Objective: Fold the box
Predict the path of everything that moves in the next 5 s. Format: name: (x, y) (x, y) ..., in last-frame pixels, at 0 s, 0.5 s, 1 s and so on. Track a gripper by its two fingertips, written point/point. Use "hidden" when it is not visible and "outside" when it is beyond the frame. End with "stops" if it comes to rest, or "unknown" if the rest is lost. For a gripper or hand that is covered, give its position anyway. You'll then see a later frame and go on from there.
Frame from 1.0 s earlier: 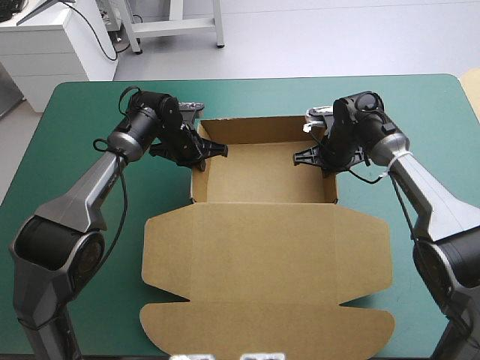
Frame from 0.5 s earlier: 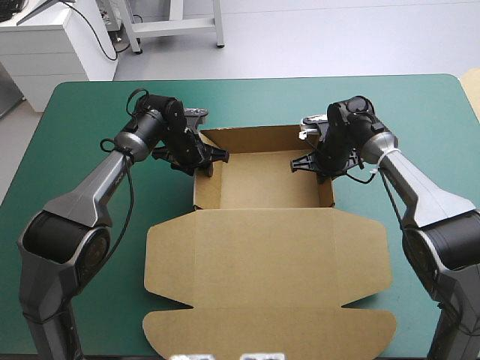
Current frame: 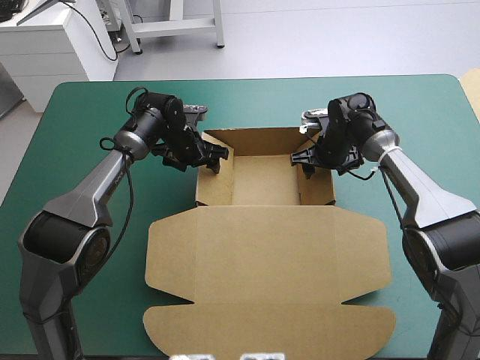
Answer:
brown cardboard box: (269, 248) (269, 248) (269, 248) (269, 248) (284, 245) (331, 237) (378, 229) (411, 222) (417, 219) (424, 215) (425, 214)
left gripper: (183, 171)/(217, 173) (156, 160)/(174, 176) (131, 185)/(138, 212) (119, 253)/(123, 284) (121, 260)/(125, 291) (123, 256)/(128, 288) (125, 252)/(130, 285) (126, 251)/(132, 284) (126, 253)/(132, 286) (126, 255)/(132, 288) (118, 245)/(125, 283)
right gripper: (308, 178)/(341, 175) (310, 169)/(345, 166) (311, 167)/(345, 164) (307, 178)/(339, 175) (306, 182)/(335, 179) outside outside outside outside outside (433, 139)/(453, 155)

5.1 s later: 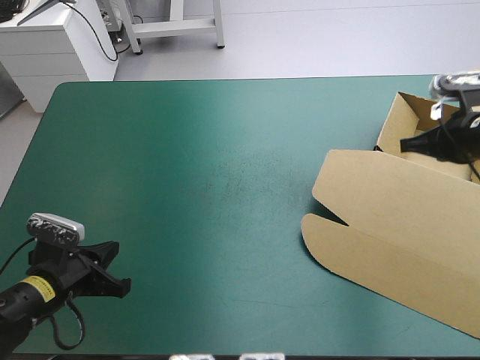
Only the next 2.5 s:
left gripper: (117, 243)/(124, 282) (97, 269)/(101, 273) (90, 277)/(95, 280) stops
right gripper: (433, 139)/(453, 155) (396, 189)/(401, 188) (396, 234)/(402, 231) (409, 262)/(417, 260) stops

